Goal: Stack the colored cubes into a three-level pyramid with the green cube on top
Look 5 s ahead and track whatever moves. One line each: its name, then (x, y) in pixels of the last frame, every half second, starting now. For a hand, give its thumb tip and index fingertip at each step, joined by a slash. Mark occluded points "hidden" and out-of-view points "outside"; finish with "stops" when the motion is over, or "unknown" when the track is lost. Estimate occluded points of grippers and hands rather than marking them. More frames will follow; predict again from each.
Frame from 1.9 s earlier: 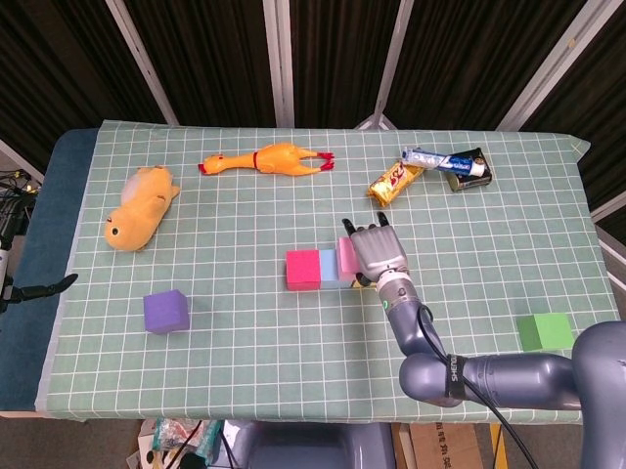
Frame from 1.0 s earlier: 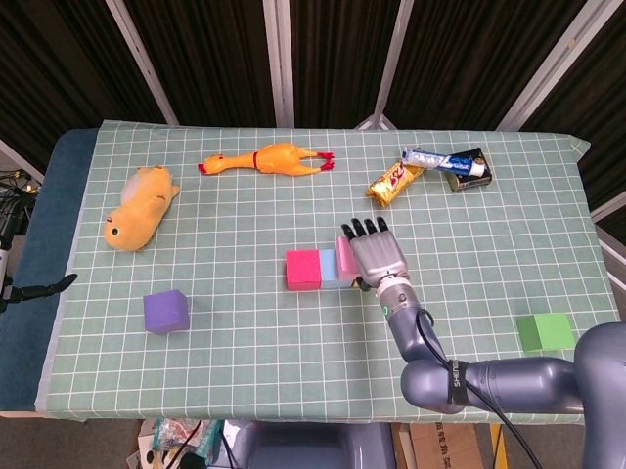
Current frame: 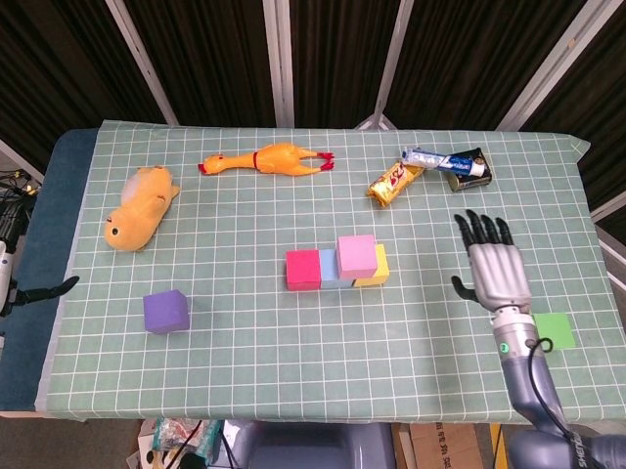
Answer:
purple cube: (166, 312) (166, 312) (166, 312) (166, 312) (166, 312) (166, 312) (166, 312) (168, 307) (187, 286) (228, 254) (272, 252)
left hand: (78, 278)/(36, 195) (91, 290)/(56, 210) (106, 318)/(85, 242) (121, 330)/(108, 256) (135, 334)/(128, 263) (146, 336)/(141, 268) (155, 336)/(153, 271) (158, 327)/(156, 267) (176, 306)/(175, 243) (217, 275)/(221, 208) (262, 271)/(272, 206)
right hand: (454, 278)/(456, 216) (531, 309)/(549, 247) (536, 308)/(557, 247) (537, 307)/(560, 245) (534, 307)/(558, 246) (530, 308)/(554, 247) (527, 310)/(549, 248) (524, 311)/(545, 250) stops

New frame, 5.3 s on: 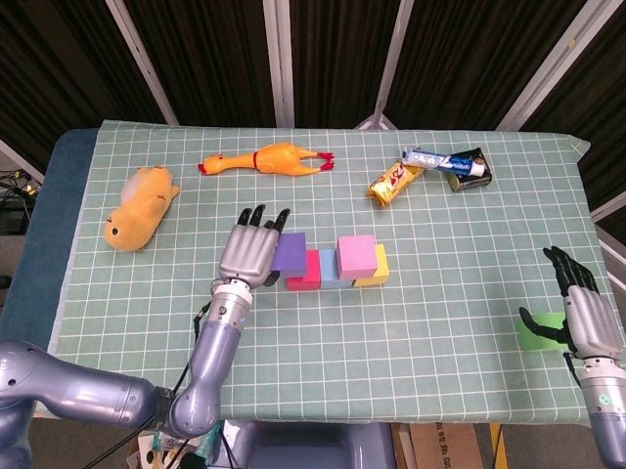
purple cube: (287, 255) (303, 254) (318, 256) (324, 258) stops
left hand: (278, 273)/(289, 210) (293, 271)/(304, 209) (308, 273)/(319, 211) (314, 274)/(325, 213) (316, 274)/(327, 214) (317, 274)/(328, 215) (318, 274)/(329, 214) (318, 274)/(329, 213) (318, 277)/(329, 215) (311, 280)/(324, 214) (291, 282)/(303, 216)

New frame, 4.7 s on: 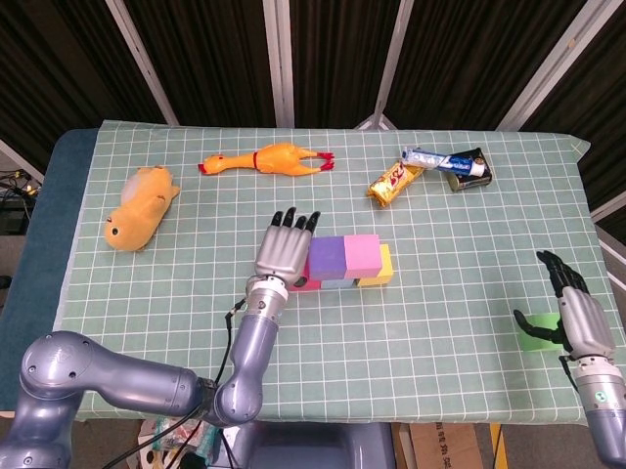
left hand: (305, 279)/(318, 212) (280, 286)/(292, 221) (249, 302)/(261, 242) (260, 318)/(276, 261) (269, 320)/(285, 264) (274, 319)/(290, 263) (272, 318)/(288, 261) (262, 310)/(277, 251) (230, 290)/(242, 224) (180, 295)/(179, 218) (116, 299)/(99, 223)

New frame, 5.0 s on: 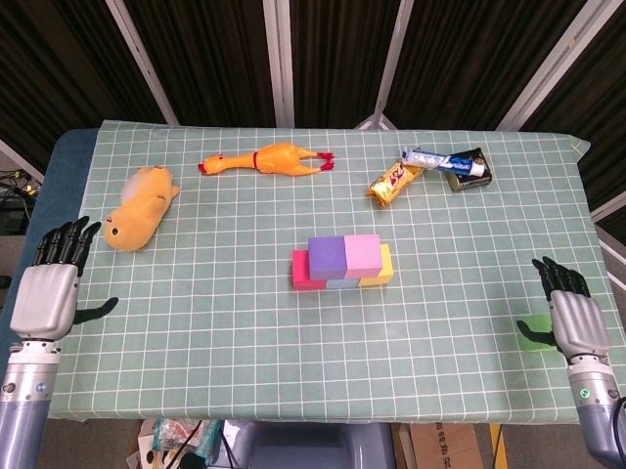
green cube: (546, 332) (546, 332) (546, 332) (546, 332) (545, 326) (546, 302) (528, 261) (461, 239) (401, 235) (371, 235) (359, 237)
left hand: (116, 299)/(99, 223) (121, 298)/(103, 220) (126, 301)/(108, 221) (126, 302)/(106, 221) (125, 303)/(106, 223) (124, 304)/(105, 224) (122, 303)/(102, 222) (115, 300)/(93, 219) (108, 296)/(83, 215) (108, 294)/(81, 213) (106, 293)/(78, 210)
right hand: (518, 321)/(533, 260) (526, 341)/(542, 281) (538, 360)/(548, 300) (543, 358)/(549, 301) (544, 344)/(549, 289) (545, 322)/(553, 263) (529, 283)/(536, 216) (465, 261)/(466, 192) (402, 254)/(405, 189) (370, 254)/(375, 189) (356, 256)/(363, 192)

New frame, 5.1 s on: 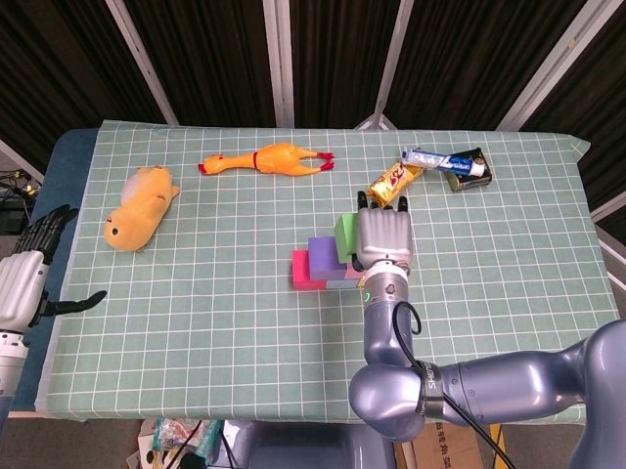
green cube: (357, 237) (352, 242) (351, 245) (352, 245) (351, 245) stops
right hand: (354, 256)/(361, 192) (349, 260)/(355, 196) (346, 262)/(353, 200) (347, 263)/(356, 202) (346, 263)/(355, 201) (345, 262)/(353, 199) (344, 262)/(352, 199) (345, 263)/(353, 201) (343, 265)/(350, 203) (341, 267)/(347, 205) (338, 270)/(343, 205)

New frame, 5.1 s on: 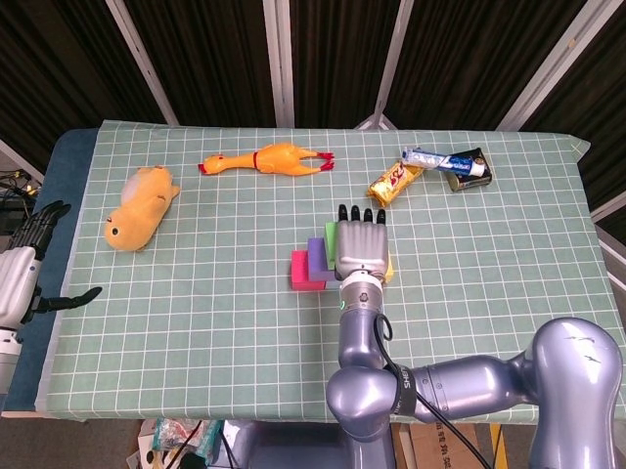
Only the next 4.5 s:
left hand: (101, 288)/(69, 205) (101, 289)/(69, 205) (98, 288)/(65, 205) (98, 287)/(65, 206) (77, 306)/(41, 231) (58, 323)/(20, 252) (57, 329)/(19, 261) (70, 332)/(38, 262) (111, 322)/(101, 259) (166, 310)/(172, 255)
right hand: (337, 271)/(342, 205) (336, 272)/(340, 208) (384, 258)/(392, 193) (443, 252)/(457, 188) (511, 303)/(532, 243) (544, 336)/(566, 279) (548, 342)/(568, 286) (546, 341)/(567, 286) stops

